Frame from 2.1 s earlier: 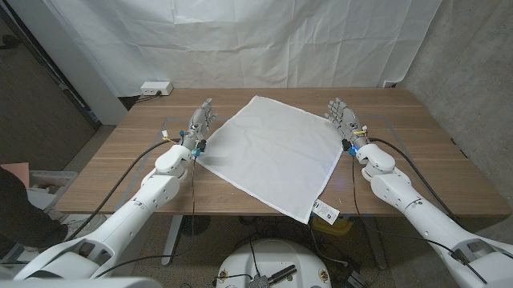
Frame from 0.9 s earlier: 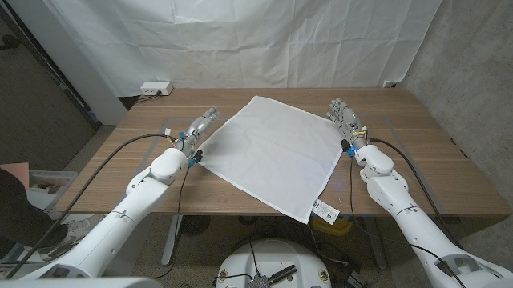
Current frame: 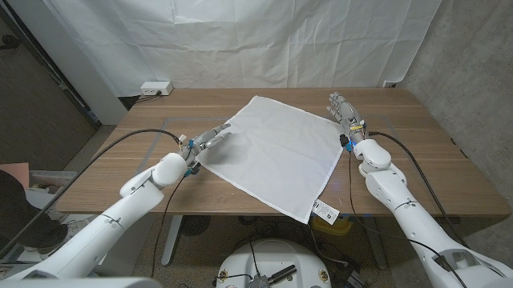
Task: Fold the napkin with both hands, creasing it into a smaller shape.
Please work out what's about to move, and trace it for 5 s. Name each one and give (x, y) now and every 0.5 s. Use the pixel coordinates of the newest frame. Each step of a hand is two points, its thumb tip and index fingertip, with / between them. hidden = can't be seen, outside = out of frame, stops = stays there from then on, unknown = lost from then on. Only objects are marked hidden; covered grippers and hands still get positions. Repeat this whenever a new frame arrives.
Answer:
left robot hand: (224, 137)/(230, 125) (229, 145)/(232, 132) (230, 148)/(231, 136) (230, 151)/(230, 139) (231, 152)/(231, 140) (232, 152)/(232, 140) stops
right robot hand: (327, 108)/(334, 93) (329, 105)/(335, 90) (336, 110)/(338, 94) (343, 115)/(340, 97) (345, 119)/(340, 102) (343, 122)/(338, 109) (341, 126)/(337, 115) (341, 129)/(337, 121) (341, 130)/(335, 123) stops

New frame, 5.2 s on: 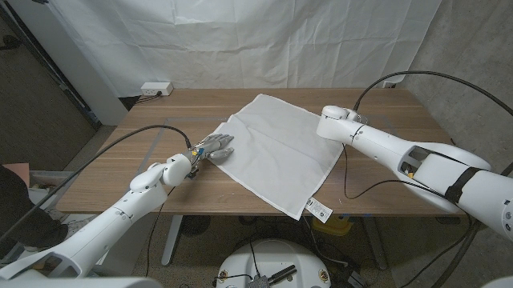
white cloth napkin: (277, 151) (277, 150) (278, 149) (278, 149) (277, 148) (275, 148) (273, 147) (271, 146) (268, 145) (266, 144) (264, 144)
right robot hand: (341, 130)/(333, 125) (340, 130)/(332, 125) (339, 130)/(331, 126) (337, 130)/(328, 127) (331, 129)/(324, 126) (325, 124)/(317, 120) (319, 117)/(311, 112) (312, 111)/(302, 106) (305, 106)/(295, 100) (299, 100)/(289, 94) (295, 96)/(283, 89)

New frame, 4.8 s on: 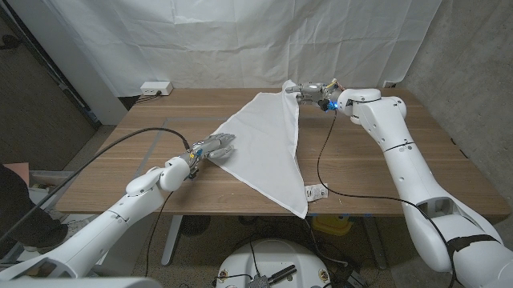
white cloth napkin: (265, 144) (262, 143) (261, 143) (258, 145) (256, 147) (254, 149) (252, 152) stops
left robot hand: (232, 147)/(236, 137) (232, 147)/(236, 137) (231, 146)/(232, 140) (231, 146)/(232, 140) (230, 146)/(232, 141) (230, 146)/(232, 141) (230, 146)/(232, 141) (230, 146)/(231, 141) (229, 146)/(231, 140) (224, 146)/(226, 135) (215, 130)/(213, 121)
right robot hand: (297, 97)/(285, 90) (292, 94)/(280, 87) (289, 90)/(278, 83) (279, 94)/(267, 87) (270, 98)/(257, 92) (260, 102)/(246, 96) (248, 112)/(234, 107) (239, 123)/(226, 119) (233, 130)/(220, 126) stops

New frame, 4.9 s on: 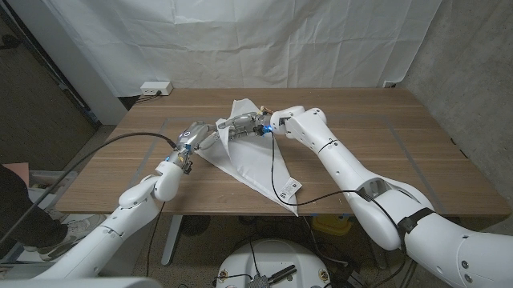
white cloth napkin: (251, 154) (247, 154) (245, 154) stops
left robot hand: (218, 134)/(216, 126) (203, 114)/(203, 104) (193, 99)/(194, 87) (188, 86)/(188, 74) (178, 78)/(176, 63) (162, 74)/(155, 57) (152, 73)/(146, 57) (146, 72)/(140, 57) (144, 72)/(138, 56) (145, 72)/(140, 57) (151, 72)/(146, 57)
right robot hand: (230, 132)/(218, 127) (228, 134)/(217, 129) (226, 134)/(214, 129) (222, 133)/(211, 129) (216, 130)/(205, 127) (212, 132)/(201, 130) (205, 137)/(195, 136) (201, 142)/(190, 141) (200, 144)/(181, 138) (203, 142)/(185, 134) (213, 135)/(195, 124)

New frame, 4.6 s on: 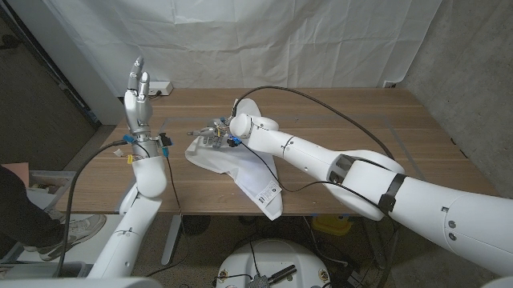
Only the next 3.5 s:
left robot hand: (146, 72)/(141, 57) (152, 72)/(148, 58) (158, 71)/(154, 58) (165, 71)/(161, 58) (169, 73)/(168, 61) (172, 74)/(172, 64) (172, 77)/(172, 67) (171, 80)/(172, 69)
right robot hand: (204, 142)/(187, 134) (215, 133)/(197, 122) (226, 124)/(207, 110) (234, 121)/(216, 103) (238, 113)/(225, 92) (244, 106)/(236, 82) (250, 100)/(247, 76) (255, 96)/(255, 71)

